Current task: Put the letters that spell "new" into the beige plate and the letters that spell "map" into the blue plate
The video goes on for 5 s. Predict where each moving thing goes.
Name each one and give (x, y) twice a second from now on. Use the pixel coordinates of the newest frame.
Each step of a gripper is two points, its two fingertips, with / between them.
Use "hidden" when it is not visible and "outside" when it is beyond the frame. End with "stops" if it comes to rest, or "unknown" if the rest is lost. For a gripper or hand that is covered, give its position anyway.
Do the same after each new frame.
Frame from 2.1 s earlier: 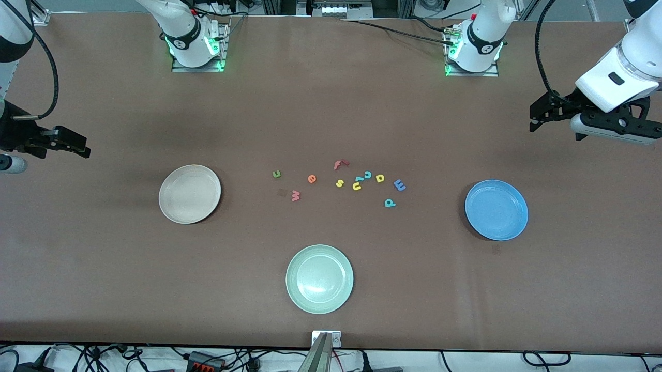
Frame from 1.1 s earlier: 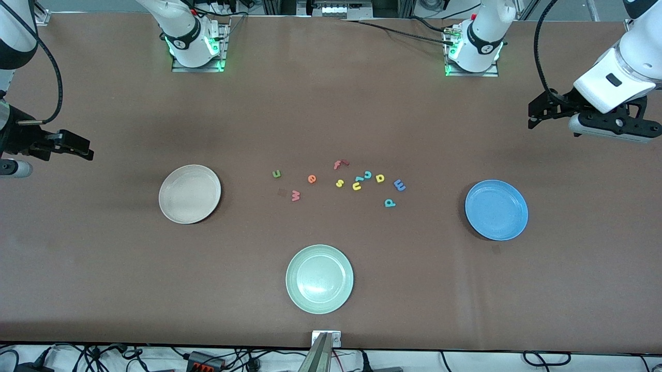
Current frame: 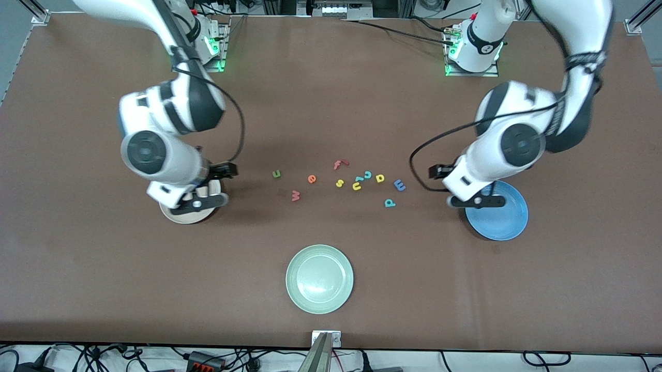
green letter n: (276, 174) hidden hidden hidden hidden hidden hidden hidden hidden hidden (201, 192)
blue letter m: (399, 185) (399, 185) (399, 185) hidden hidden hidden hidden (491, 211) stops
robot's left gripper: (437, 176)/(469, 176) (399, 195)/(424, 185) (394, 194)/(410, 187) (390, 189)/(402, 184) (397, 187)/(404, 184) (455, 200)/(464, 199) (489, 204)/(498, 206) (451, 204)/(477, 212) (392, 199)/(413, 218) (384, 197)/(395, 219) (388, 204)/(392, 213)
robot's right gripper: (195, 182)/(227, 175) (253, 179)/(281, 176) (259, 177)/(285, 174) (269, 174)/(287, 171) (272, 174)/(284, 173) (274, 175)/(281, 175) (268, 182)/(276, 182) (204, 199)/(212, 200) (194, 189)/(202, 190) (192, 198)/(219, 199) (249, 186)/(277, 185)

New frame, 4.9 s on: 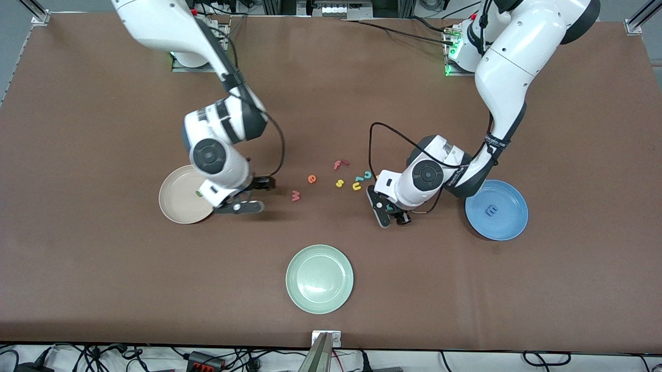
robot's left gripper: (387, 203)/(392, 214) (401, 205)/(406, 213) (467, 203)/(476, 209) (487, 200)/(496, 203) (468, 196)/(493, 205) (404, 178)/(433, 183) (373, 178)/(399, 178) (376, 180)/(388, 179) (374, 178)/(386, 177) (380, 179)/(388, 179) (429, 186)/(438, 187)
robot's right gripper: (238, 189)/(267, 188) (279, 180)/(303, 182) (299, 177)/(317, 183) (300, 177)/(316, 185) (301, 176)/(316, 184) (306, 177)/(315, 182) (304, 180)/(311, 184) (252, 192)/(260, 195) (202, 195)/(211, 197) (200, 187)/(209, 188) (197, 193)/(224, 195)

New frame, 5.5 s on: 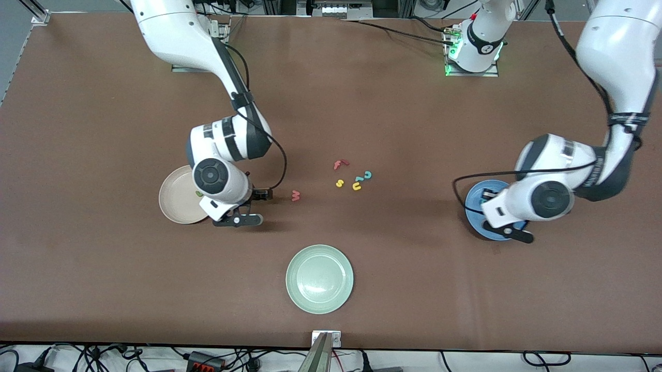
red letter w: (296, 195) (296, 195) hidden hidden hidden hidden hidden hidden (184, 194) stops
robot's left gripper: (495, 199)/(504, 202) (498, 192)/(515, 198) (489, 196)/(518, 206) (499, 183)/(534, 196) (529, 167)/(568, 176) (539, 150)/(581, 154) (540, 141)/(581, 145) stops
robot's right gripper: (238, 198)/(264, 197) (271, 197)/(294, 197) (286, 197)/(305, 197) (290, 198)/(302, 198) (287, 202)/(295, 202) (212, 205)/(221, 205) (181, 195)/(189, 194) (175, 196)/(188, 195) (142, 193)/(173, 195) (102, 185)/(136, 188) (78, 186)/(117, 186)

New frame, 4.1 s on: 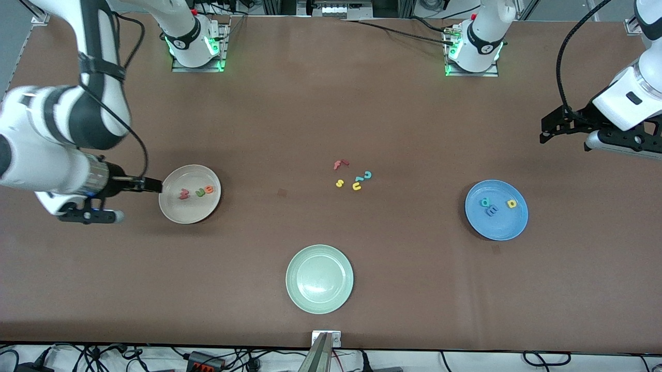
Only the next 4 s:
robot's right gripper: (127, 187)/(159, 189) (99, 186)/(133, 188) (57, 180)/(97, 181) (27, 158)/(69, 159) (38, 132)/(78, 133) (40, 121)/(80, 122) stops

